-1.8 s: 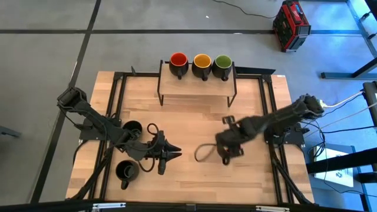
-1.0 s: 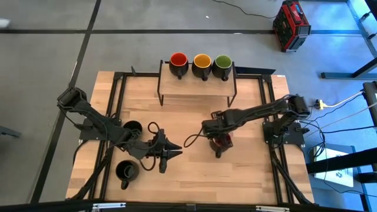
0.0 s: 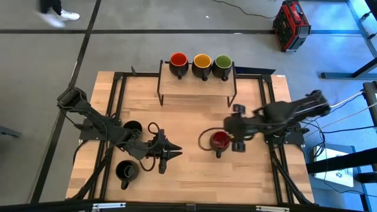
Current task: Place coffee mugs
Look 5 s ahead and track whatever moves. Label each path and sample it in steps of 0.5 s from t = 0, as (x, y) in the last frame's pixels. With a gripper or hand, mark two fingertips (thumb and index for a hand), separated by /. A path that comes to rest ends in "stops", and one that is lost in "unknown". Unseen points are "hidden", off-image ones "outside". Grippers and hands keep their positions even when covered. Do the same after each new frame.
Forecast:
robot's left gripper: (182, 149)/(183, 153) (181, 133)/(181, 137) (166, 116)/(167, 120) stops
robot's right gripper: (224, 135)/(225, 125) (227, 123)/(229, 116) (220, 88)/(220, 86) (222, 82)/(222, 81) (225, 81)/(226, 81) (223, 80)/(223, 79) (227, 79)/(227, 79) (206, 81)/(206, 81) (201, 80)/(201, 80) (204, 79)/(204, 78) (208, 78)/(208, 78)

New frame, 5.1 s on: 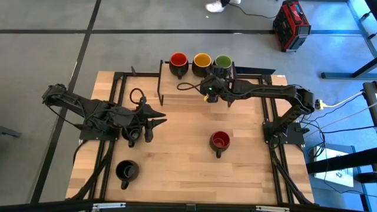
red and black power station: (292, 26) (292, 26) (292, 26) (292, 26) (292, 26) (291, 20) (265, 15) (222, 13) (173, 13) (122, 13) (75, 12)
human hand: outside outside outside (290, 13)/(297, 16) (292, 13)/(297, 15) (292, 6)/(296, 7) outside outside outside outside outside
robot's left gripper: (166, 115)/(167, 119) (166, 115)/(167, 119) (160, 112)/(161, 116) (158, 110)/(159, 114) (158, 109)/(159, 113) (158, 109)/(159, 113) (168, 114)/(169, 118) (171, 118)/(171, 122) stops
robot's right gripper: (209, 78)/(209, 78) (195, 80)/(195, 80) (177, 82)/(177, 82) (178, 78)/(178, 77) (182, 76)/(182, 76) (184, 78)/(184, 78) (206, 129)/(206, 129) (229, 151)/(229, 150) (223, 166)/(226, 158) (220, 162)/(223, 155) (220, 159)/(221, 152)

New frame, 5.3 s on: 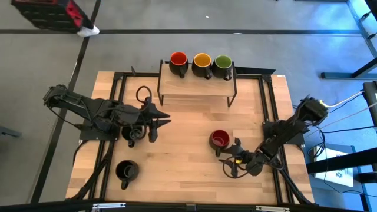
black mug with dark red interior: (219, 141) (219, 141) (219, 128) (219, 114) (219, 98) (220, 87) stops
red and black power station: (50, 9) (6, 9) hidden hidden hidden hidden hidden hidden hidden hidden hidden
robot's right gripper: (218, 159)/(219, 151) (212, 160)/(214, 154) (211, 159)/(211, 158) (212, 132)/(212, 132) (213, 110)/(213, 110) (215, 104)/(215, 103) (215, 100)/(215, 100) (214, 100)/(214, 99) (214, 99)/(215, 98) (215, 101)/(216, 97) (219, 102)/(220, 97)

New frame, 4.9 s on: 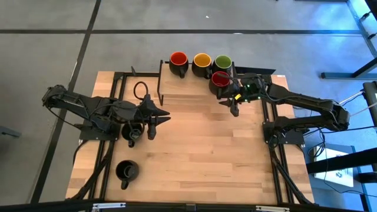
all-black mug: (132, 132) (132, 132) (132, 132) (132, 132) (132, 132) (132, 132) (149, 134) (177, 137) (181, 139) (185, 140) (185, 140)
robot's left gripper: (170, 114)/(171, 118) (170, 114)/(171, 118) (154, 132)/(155, 135) (132, 136)/(134, 142) (135, 137)/(137, 143) (137, 142)/(138, 144) (157, 141)/(157, 142) (181, 145)/(181, 146) (187, 148)/(188, 149) (188, 147)/(190, 151) (180, 147)/(179, 152)
robot's right gripper: (219, 103)/(219, 98) (227, 104)/(228, 100) (230, 122)/(231, 117) (225, 148)/(225, 143) (225, 150)/(225, 144) (224, 147)/(225, 141) (225, 147)/(225, 141) (223, 152)/(224, 145) (226, 157)/(227, 151) (226, 158)/(227, 151) (216, 160)/(217, 153)

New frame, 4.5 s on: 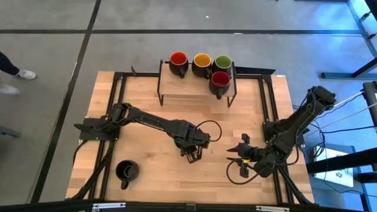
all-black mug: (185, 140) (185, 140) (185, 140) (185, 140) (184, 139) (184, 136) (183, 138) (183, 128) (183, 109) (186, 94) (190, 88)
robot's left gripper: (188, 147)/(190, 151) (180, 147)/(179, 152) (161, 152)/(160, 158) (156, 152)/(155, 157) (155, 154)/(154, 159) (155, 154)/(154, 159) (155, 154)/(154, 159) (150, 147)/(148, 152) (149, 142)/(147, 148) stops
robot's right gripper: (226, 158)/(227, 151) (216, 160)/(217, 153) (197, 165)/(198, 158) (183, 165)/(185, 155) (178, 160)/(182, 151) (179, 151)/(182, 146) (179, 150)/(179, 150) (177, 148)/(177, 147) (175, 124)/(175, 123) (177, 107)/(177, 107) (179, 98)/(180, 98)

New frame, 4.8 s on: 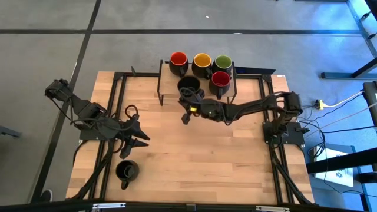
all-black mug: (189, 88) (191, 86) (193, 85) (195, 83) stops
robot's left gripper: (150, 140)/(149, 145) (150, 140)/(149, 145) (150, 139)/(149, 145) (150, 139)/(149, 144) (150, 139)/(149, 144) (150, 139)/(149, 144) (152, 134)/(152, 139) (175, 108)/(176, 112) (181, 91)/(181, 91) (186, 92)/(186, 92) (192, 94)/(192, 95)
robot's right gripper: (179, 101)/(179, 100) (181, 97)/(182, 97) (183, 94)/(183, 93) (184, 93)/(185, 92) (184, 94)/(187, 90) (185, 97)/(190, 92) (190, 111)/(195, 105) (214, 152)/(215, 145) (224, 154)/(225, 147) stops

